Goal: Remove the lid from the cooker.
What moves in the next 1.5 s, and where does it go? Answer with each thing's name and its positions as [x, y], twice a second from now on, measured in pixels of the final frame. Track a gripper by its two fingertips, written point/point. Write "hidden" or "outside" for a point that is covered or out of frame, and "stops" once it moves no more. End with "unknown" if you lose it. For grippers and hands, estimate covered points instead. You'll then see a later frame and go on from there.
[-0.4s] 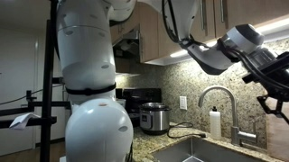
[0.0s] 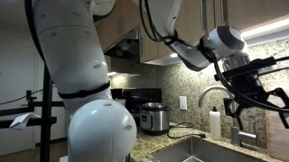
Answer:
gripper: [287, 129]/[246, 131] [248, 121]/[214, 124] [241, 119]/[208, 123] [215, 105]/[188, 106]

